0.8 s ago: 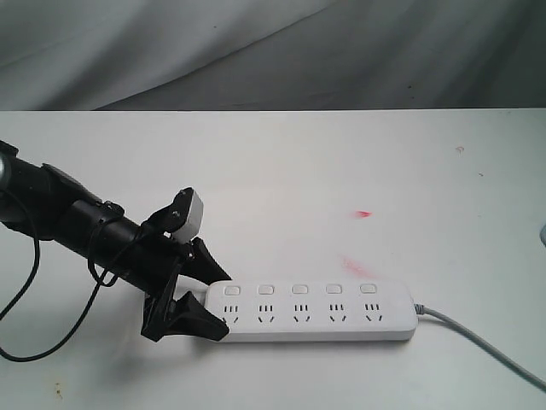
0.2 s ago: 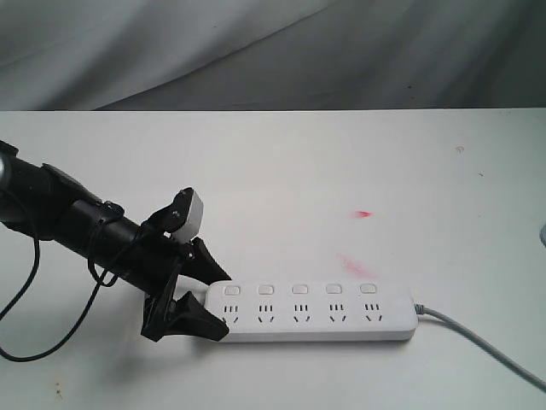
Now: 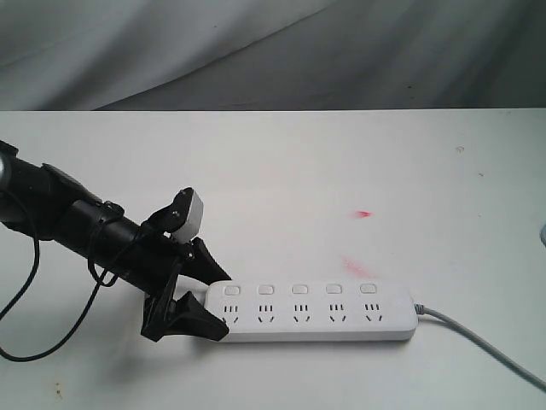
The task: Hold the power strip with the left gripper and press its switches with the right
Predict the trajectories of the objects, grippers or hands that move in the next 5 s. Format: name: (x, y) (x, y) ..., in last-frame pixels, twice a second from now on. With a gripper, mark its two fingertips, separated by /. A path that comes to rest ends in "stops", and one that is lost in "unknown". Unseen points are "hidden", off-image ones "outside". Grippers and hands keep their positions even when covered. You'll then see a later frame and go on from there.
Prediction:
robot's left gripper: (227, 285)/(229, 330) (227, 285)/(229, 330) (227, 285)/(229, 330) (227, 285)/(229, 330) (227, 285)/(229, 330) (227, 285)/(229, 330) (227, 285)/(229, 330) (227, 285)/(229, 330) (227, 280)/(229, 336) (203, 146)/(225, 215) outside

